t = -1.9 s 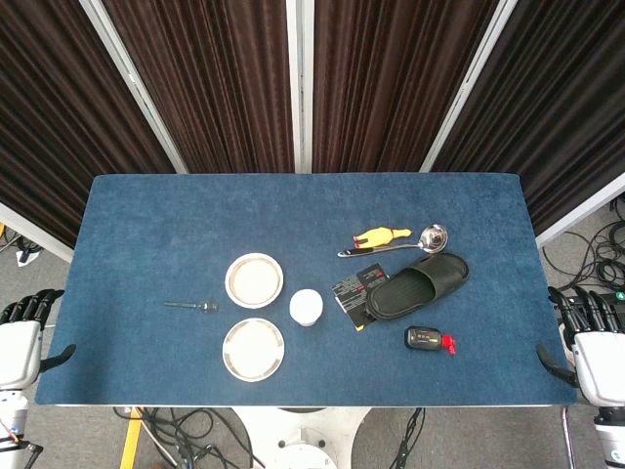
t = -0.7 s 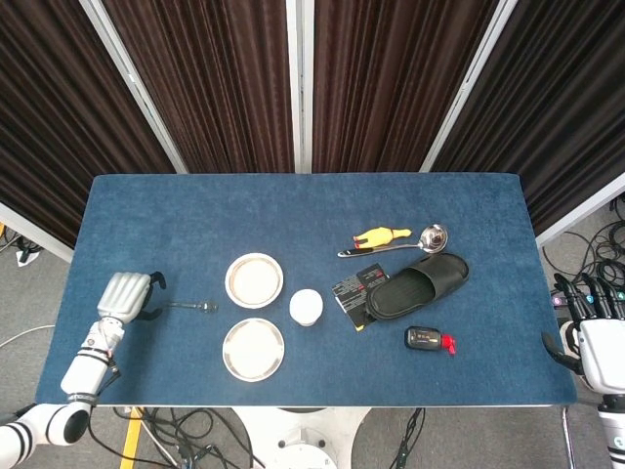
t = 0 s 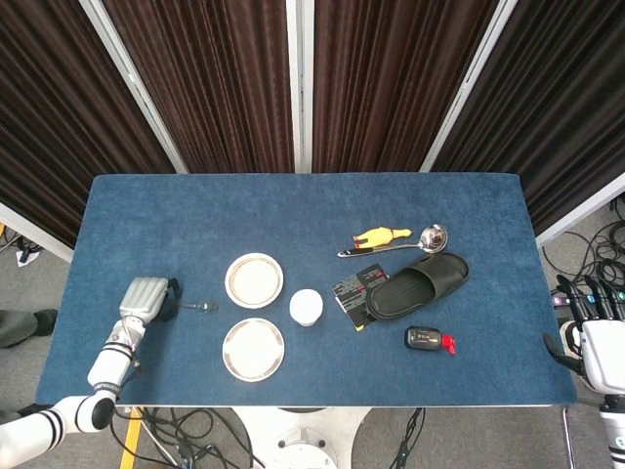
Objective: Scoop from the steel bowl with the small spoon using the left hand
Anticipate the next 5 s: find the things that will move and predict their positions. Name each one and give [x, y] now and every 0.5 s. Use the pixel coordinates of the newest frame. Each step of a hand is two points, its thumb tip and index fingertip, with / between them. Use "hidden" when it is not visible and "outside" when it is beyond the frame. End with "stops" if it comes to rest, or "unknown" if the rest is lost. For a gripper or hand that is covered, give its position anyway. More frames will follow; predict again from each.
small clear spoon: [192, 306] [192, 306] [192, 306] [189, 303] [199, 278] [215, 259] [228, 260] [230, 259] [235, 264] [236, 267] [228, 264]
left robot hand: [177, 307]/[180, 295] [179, 307]/[182, 297] [180, 307]/[183, 298] [178, 304]/[181, 295] [192, 278]/[196, 264] [212, 259]/[217, 243] [229, 262]/[234, 246] [232, 262]/[238, 247] [239, 268]/[244, 254] [239, 271]/[246, 258] [223, 264]/[228, 249]
right robot hand: [545, 335]/[559, 276] [548, 337]/[562, 277] [548, 337]/[562, 278] [547, 338]/[562, 278] [558, 328]/[573, 267] [564, 322]/[580, 262] [566, 325]/[582, 264] stops

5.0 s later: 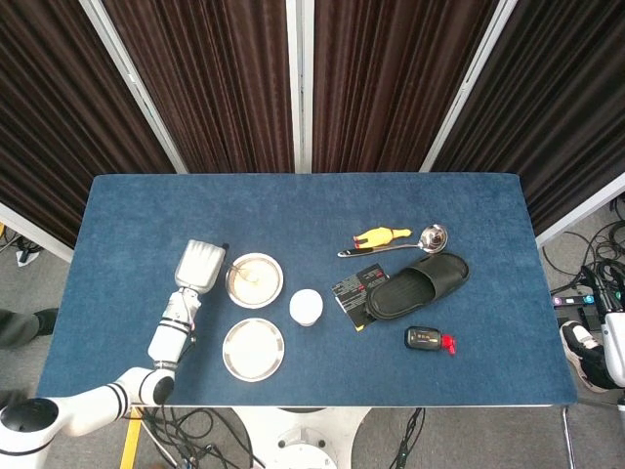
small clear spoon: [228, 264] [232, 263] [267, 275] [276, 280] [280, 285] [284, 289] [286, 291] [274, 291] [245, 319] [240, 338] [247, 345]
left robot hand: [222, 264]/[227, 248] [227, 264]/[230, 247] [258, 272]/[264, 256] [273, 280]/[279, 264] [283, 286]/[290, 272] [291, 290]/[299, 278] [294, 290]/[301, 279] [278, 291]/[285, 277] [245, 320]/[252, 306] [241, 339]/[248, 323] [215, 318]/[223, 291]
right robot hand: [566, 325]/[583, 266] [564, 323]/[581, 264] [570, 325]/[589, 263] [574, 329]/[594, 267] [575, 330]/[597, 269] [576, 331]/[598, 269] [577, 332]/[599, 269] [577, 333]/[597, 269] [571, 330]/[589, 269] stops

